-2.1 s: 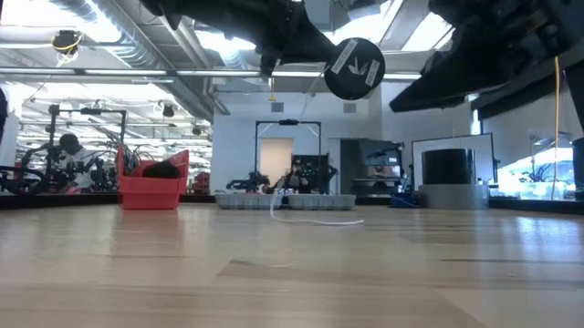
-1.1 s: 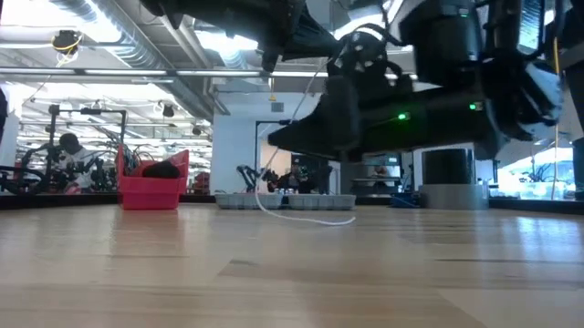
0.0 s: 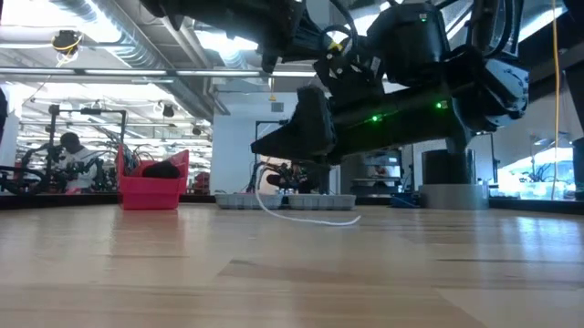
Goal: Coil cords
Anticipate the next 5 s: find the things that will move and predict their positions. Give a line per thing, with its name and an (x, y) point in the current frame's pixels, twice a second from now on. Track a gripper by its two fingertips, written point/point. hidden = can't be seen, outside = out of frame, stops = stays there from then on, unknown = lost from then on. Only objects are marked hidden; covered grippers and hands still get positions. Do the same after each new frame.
black spool: (356, 63) (356, 63) (356, 63) (355, 71) (354, 80) (354, 84) (354, 83) (357, 77) (358, 75) stops
white cord: (294, 155) (299, 155) (336, 153) (346, 122) (357, 91) (359, 91) (347, 135) (349, 135) (346, 135) (343, 136) (339, 137)
robot's left gripper: (341, 51)/(341, 51) (342, 50)/(342, 50) (342, 51)/(342, 51) (342, 50)/(342, 50) (340, 64)/(340, 64) (341, 70)/(341, 70) (342, 67)/(342, 67) (344, 63)/(344, 63) stops
robot's right gripper: (255, 149)/(264, 151) (262, 163)/(263, 163) (331, 175)/(331, 174) (395, 146)/(395, 146) (387, 59)/(387, 61) (336, 31)/(336, 32) (328, 95)/(328, 95) (332, 102)/(332, 103) (361, 83)/(360, 90) (360, 133)/(361, 138) (333, 144)/(337, 146)

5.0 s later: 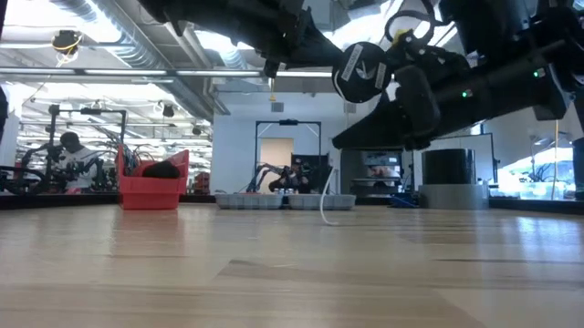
black spool: (360, 72) (360, 65) (349, 64) (350, 61) (348, 64) (345, 69) (346, 69) (348, 68) (348, 69) (345, 72) (343, 97)
white cord: (339, 137) (349, 129) (341, 129) (341, 129) (349, 118) (361, 99) (360, 67) (350, 61) (336, 69) (337, 72) (346, 92)
robot's left gripper: (345, 61)/(345, 61) (345, 52)/(345, 52) (333, 51)/(333, 51) (334, 48)/(334, 48) (334, 48)/(334, 48) (332, 54)/(332, 54) (331, 58)/(331, 58) stops
robot's right gripper: (333, 144)/(337, 146) (351, 166)/(352, 165) (383, 119)/(383, 119) (344, 148)/(349, 148) (336, 152)/(337, 152) (374, 127)/(374, 127) (379, 48)/(379, 48) (359, 32)/(359, 32) (334, 32)/(334, 32) (330, 57)/(333, 67) (367, 53)/(364, 63)

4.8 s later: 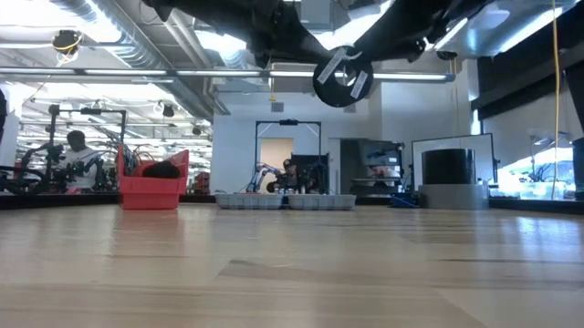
black spool: (343, 77) (343, 127) (341, 173) (337, 200) (334, 203) (332, 206) (332, 206) (333, 206) (335, 205) (337, 205) (342, 133)
white cord: (343, 71) (350, 125) (354, 174) (353, 201) (351, 204) (349, 206) (348, 206) (347, 206) (348, 206) (349, 206) (351, 136)
robot's left gripper: (331, 59)/(331, 59) (337, 82)/(337, 82) (329, 173)/(329, 173) (325, 176)/(325, 182) (337, 144)/(342, 149) (328, 169)/(332, 169) (327, 171)/(330, 171) (340, 158)/(340, 163) (318, 176)/(316, 187) (323, 184)/(321, 197) (324, 186)/(324, 187)
robot's right gripper: (356, 49)/(355, 60) (358, 77)/(357, 82) (358, 166)/(359, 155) (364, 178)/(363, 164) (382, 189)/(381, 178) (362, 187)/(362, 181) (359, 185)/(361, 179) (366, 209)/(368, 200) (365, 207)/(367, 199) (365, 208)/(367, 200) (373, 203)/(373, 196)

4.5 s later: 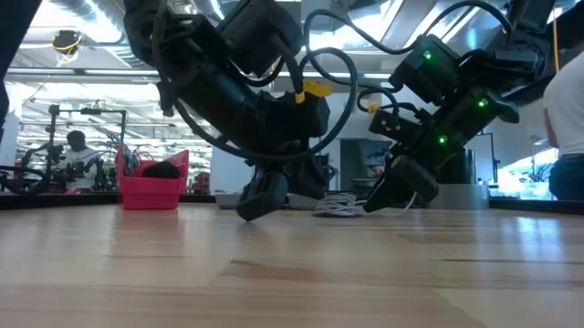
black spool: (337, 205) (342, 133) (347, 61) (344, 33) (342, 33) (343, 31) (345, 28) (346, 24) stops
white cord: (349, 206) (351, 136) (353, 66) (348, 39) (342, 39) (337, 44) (333, 54) (332, 56) (336, 48) (332, 52) (329, 55)
robot's left gripper: (323, 184)/(321, 197) (324, 186)/(324, 187) (324, 56)/(324, 56) (321, 28)/(321, 28) (323, 25)/(323, 25) (322, 30)/(322, 30) (323, 27)/(323, 27) (328, 19)/(329, 19) (320, 25)/(320, 25) (327, 15)/(327, 15) (327, 15)/(327, 15)
robot's right gripper: (365, 208)/(367, 200) (373, 203)/(373, 196) (378, 98)/(376, 100) (342, 58)/(344, 63) (321, 59)/(324, 65) (322, 43)/(327, 49) (325, 62)/(331, 65) (322, 41)/(326, 49) (330, 77)/(336, 78) (314, 55)/(320, 64) (313, 48)/(318, 57)

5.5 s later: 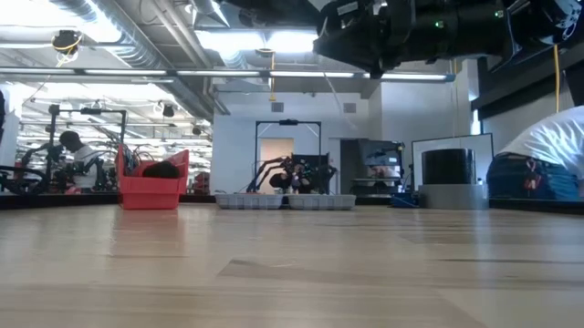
black spool: (342, 26) (341, 36) (343, 3) (337, 5) (331, 7) (326, 9) (325, 10) (325, 11) (325, 11) (325, 12) (321, 17)
white cord: (333, 49) (345, 33) (354, 24) (349, 32) (344, 41) (337, 56) (326, 99) (315, 142) (310, 157) (306, 148) (352, 128)
robot's left gripper: (322, 20)/(322, 20) (319, 32)/(320, 32) outside (315, 41)/(315, 41) (303, 37)/(303, 37) (302, 4)/(302, 4) (302, 4)/(302, 4) (302, 5)/(302, 5) (302, 5)/(302, 5) (302, 6)/(302, 5) (299, 15)/(300, 15)
robot's right gripper: (313, 46)/(313, 47) outside (361, 66)/(361, 66) outside (394, 23)/(395, 23) (356, 99)/(354, 100) (342, 69)/(344, 72) (303, 57)/(311, 65) (304, 67)/(313, 71) (300, 59)/(300, 60) outside

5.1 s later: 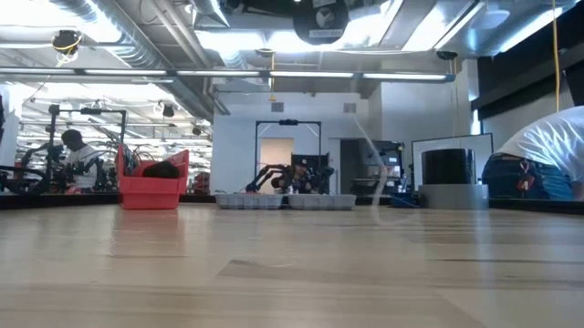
black spool: (320, 18) (324, 10) (318, 30) (312, 43) (310, 26) (310, 19) (311, 17) stops
white cord: (363, 123) (341, 150) (344, 144) (350, 141) (343, 138) (296, 159) (289, 171) (294, 179) (294, 178) (336, 175) (363, 187)
robot's left gripper: (299, 14)/(300, 14) (302, 4)/(303, 4) (299, 19)/(300, 19) (293, 39)/(294, 39) (289, 17)/(290, 17) (290, 15)/(290, 15) (291, 11)/(292, 11) stops
robot's right gripper: outside (341, 77)/(341, 77) (295, 49)/(295, 49) outside (384, 92)/(384, 92) (403, 80)/(396, 90) (305, 67)/(310, 73) (292, 80)/(299, 82) (286, 31)/(286, 31) outside (347, 110)/(347, 110)

